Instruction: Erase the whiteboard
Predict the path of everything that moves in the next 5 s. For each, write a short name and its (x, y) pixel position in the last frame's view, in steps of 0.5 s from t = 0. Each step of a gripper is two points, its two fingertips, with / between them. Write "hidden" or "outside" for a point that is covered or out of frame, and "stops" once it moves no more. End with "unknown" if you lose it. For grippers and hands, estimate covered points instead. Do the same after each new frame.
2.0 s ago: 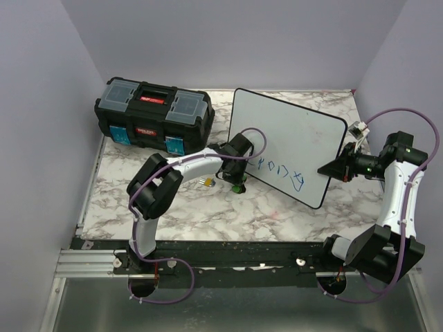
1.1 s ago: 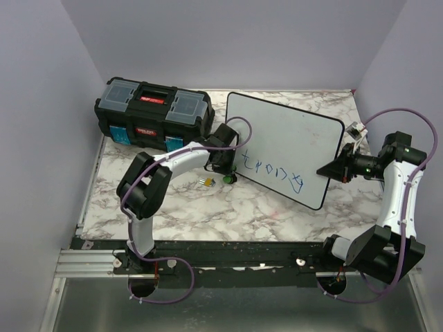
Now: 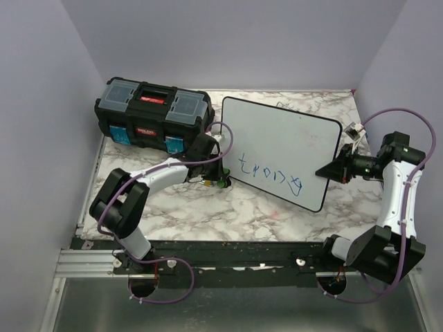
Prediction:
green and black eraser: (224, 181) (245, 169) (239, 156) (251, 157) (249, 157) (246, 158) (244, 158) (248, 162) (249, 164) stops
robot's left gripper: (225, 178)/(225, 178) (246, 169)/(246, 169) (239, 157)/(239, 157) (253, 158)/(253, 158) (241, 146)/(241, 146) (252, 148)/(252, 148) (244, 159)/(244, 159) (250, 164)/(250, 164) (250, 166)/(250, 166) (246, 158)/(246, 158) (250, 167)/(250, 167)

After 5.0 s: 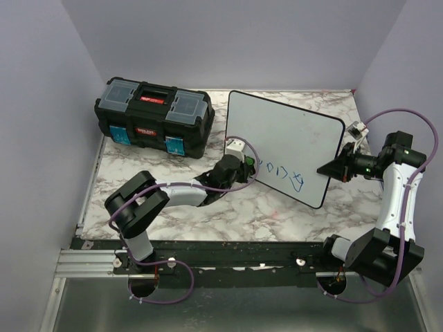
green and black eraser: (249, 166) (247, 166) (245, 166) (242, 165) (249, 169) (246, 163) (248, 160) (251, 158) (259, 162) (262, 167) (264, 163)
robot's left gripper: (250, 166)/(250, 167) (239, 158)/(239, 158) (252, 168)/(252, 168) (243, 166)/(243, 166) (247, 166)/(247, 166) (253, 170)/(253, 170) (246, 157)/(246, 157) (258, 162)/(258, 162) (261, 165)/(261, 165) (263, 158)/(263, 158) (263, 163)/(263, 163)

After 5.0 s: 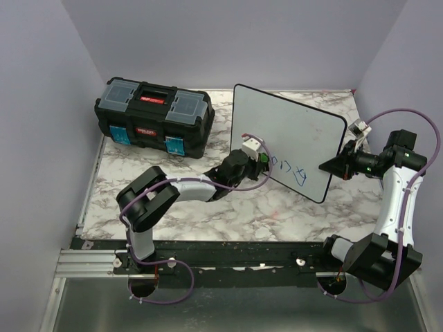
green and black eraser: (264, 163) (258, 174) (260, 160) (264, 173) (262, 161) (270, 167) (274, 158) (275, 166) (272, 157) (282, 165) (282, 164)
robot's left gripper: (263, 162)/(263, 162) (259, 175)/(259, 175) (260, 159)/(261, 159) (265, 172)/(265, 172) (263, 161)/(263, 161) (273, 167)/(273, 168) (273, 156)/(273, 156) (276, 169)/(277, 169) (270, 151)/(271, 151) (284, 169)/(284, 169) (280, 163)/(280, 163)

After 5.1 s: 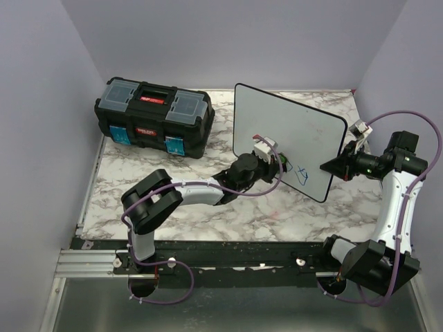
green and black eraser: (281, 163) (282, 163) (280, 167) (281, 169) (284, 169) (285, 161) (291, 163) (299, 174) (292, 165) (290, 164) (287, 166)
robot's left gripper: (280, 163)/(280, 163) (283, 164)/(283, 164) (281, 163)/(281, 163) (283, 167)/(283, 167) (284, 163)/(284, 163) (286, 164)/(286, 164) (287, 159)/(287, 159) (296, 170)/(296, 170) (286, 161)/(286, 161) (289, 167)/(289, 167) (286, 162)/(286, 163)

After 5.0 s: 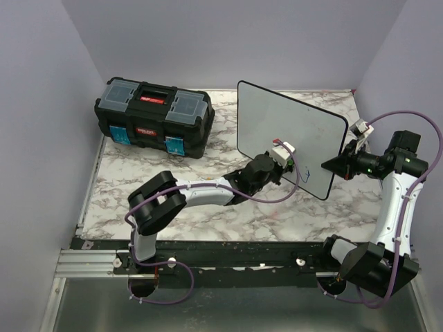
green and black eraser: (287, 166) (288, 174) (296, 167) (297, 168) (298, 169) (300, 180) (299, 178) (303, 169) (307, 175) (297, 171) (291, 169)
robot's left gripper: (286, 163)/(286, 163) (288, 173)/(288, 173) (293, 164)/(294, 164) (291, 182)/(291, 182) (294, 169)/(294, 169) (302, 191)/(302, 191) (295, 169)/(295, 169) (302, 165)/(302, 165) (309, 175)/(309, 175) (292, 169)/(292, 169) (309, 184)/(310, 184)

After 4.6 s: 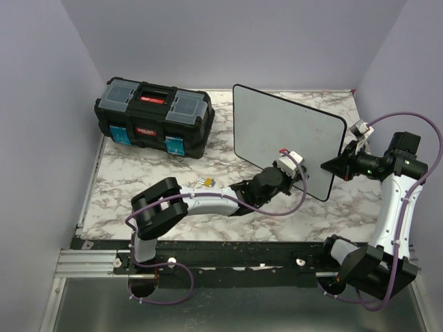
black-framed whiteboard: (287, 140) (288, 139) (289, 138) (286, 141) (284, 143) (288, 137) (289, 138) (286, 143) (284, 149) (282, 153) (281, 153)
green and black eraser: (300, 173) (289, 168) (278, 164) (292, 169) (306, 175) (283, 164) (303, 153) (309, 134) (286, 127) (262, 131) (251, 157)
robot's left gripper: (298, 173)/(299, 173) (299, 177)/(299, 178) (270, 160)/(270, 160) (305, 176)/(305, 176) (305, 173)/(305, 174) (276, 165)/(276, 165) (304, 153)/(304, 153) (324, 117)/(324, 117) (293, 121)/(293, 121) (258, 131)/(258, 131) (257, 157)/(258, 157)

